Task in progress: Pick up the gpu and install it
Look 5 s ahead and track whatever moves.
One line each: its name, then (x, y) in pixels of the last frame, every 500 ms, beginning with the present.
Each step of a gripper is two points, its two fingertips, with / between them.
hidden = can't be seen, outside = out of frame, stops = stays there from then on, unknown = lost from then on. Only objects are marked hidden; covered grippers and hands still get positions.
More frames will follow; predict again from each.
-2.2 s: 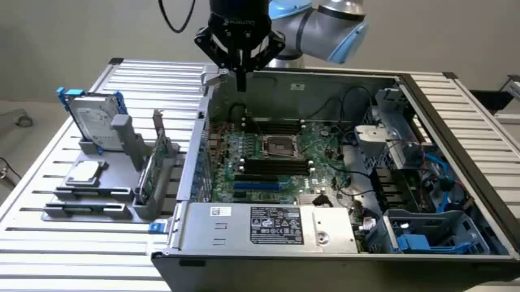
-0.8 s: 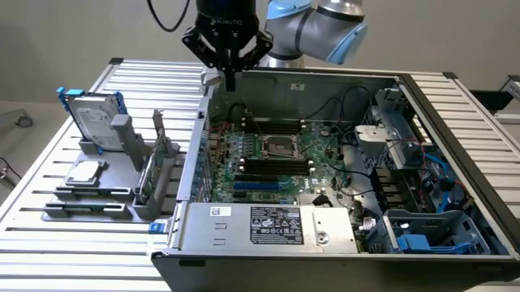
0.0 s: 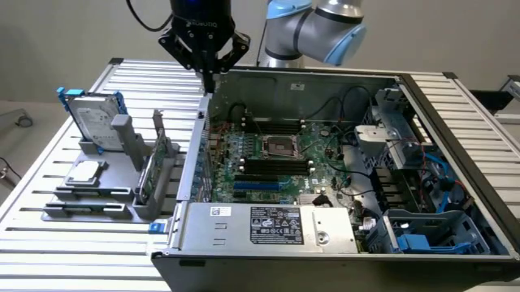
gripper: (210, 89)/(210, 89) (196, 91)/(196, 91) (185, 92)/(184, 92) (174, 93)/(173, 93) (167, 99)/(167, 99) (163, 107)/(163, 107) (158, 114)/(158, 114) (149, 119)/(149, 118) (147, 122)/(147, 122) (147, 126)/(147, 126) (144, 126)/(144, 126)

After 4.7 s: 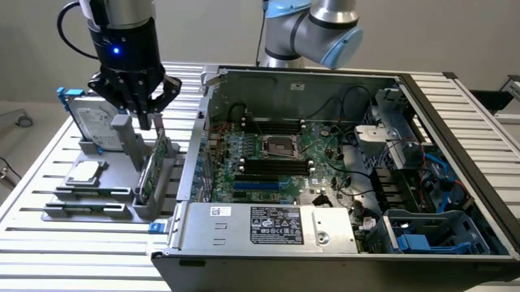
gripper: (147, 126)/(146, 126) (143, 127)/(143, 127) (142, 128)/(142, 128) (145, 128)/(134, 128) (148, 131)/(131, 131) (147, 135)/(131, 135) (148, 138)/(132, 139) (150, 142)/(134, 142) (151, 145)/(136, 146) (154, 149)/(139, 149) (155, 152)/(140, 152)

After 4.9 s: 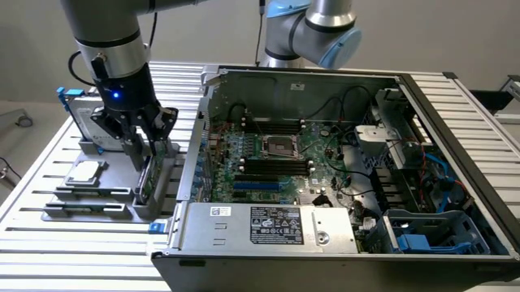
graphics card: (152, 165) (152, 165) (152, 165) (152, 165) (152, 165) (152, 165) (152, 165) (150, 160) (147, 154) (145, 147) (144, 138)
gripper: (155, 152)/(140, 151) (156, 156)/(141, 155) (157, 159)/(142, 159) (157, 162)/(143, 162) (155, 162)/(144, 162) (154, 163)/(146, 163) (154, 162)/(146, 162) (152, 156)/(143, 156) (150, 149)/(140, 149) (147, 141)/(137, 140) (144, 131)/(134, 131)

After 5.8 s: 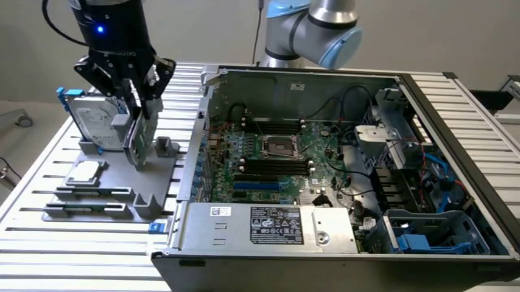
graphics card: (143, 125) (153, 115) (164, 106) (174, 97) (186, 91) (201, 92) (216, 92) (232, 93) (249, 93) (264, 93) (277, 92)
gripper: (147, 114)/(137, 114) (155, 103)/(145, 102) (166, 91)/(155, 90) (178, 79)/(167, 79) (192, 77)/(181, 77) (208, 77)/(197, 77) (223, 77)/(212, 77) (239, 77)/(228, 77) (254, 77)/(243, 77) (269, 77)/(258, 76) (284, 77)/(273, 76)

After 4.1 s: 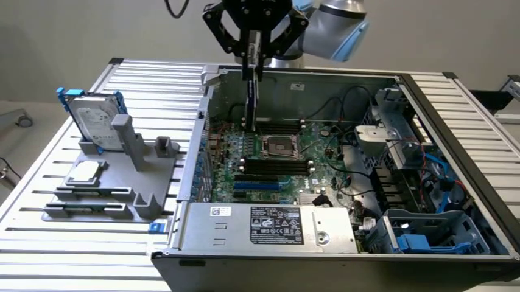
graphics card: (252, 93) (267, 93) (278, 92) (284, 92) (289, 91) stops
gripper: (257, 77)/(246, 76) (272, 77)/(261, 76) (286, 77)/(276, 77) (293, 77)/(283, 76) stops

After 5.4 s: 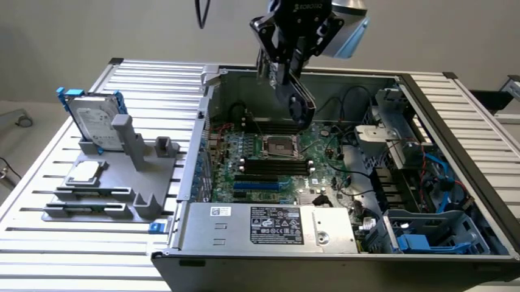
gripper: (291, 79)/(282, 81) (290, 80)/(282, 82) (290, 81)/(282, 84) (289, 83)/(282, 86) (289, 84)/(282, 87) (288, 84)/(282, 88) (287, 85)/(282, 89) (286, 86)/(282, 91) (286, 87)/(283, 92) stops

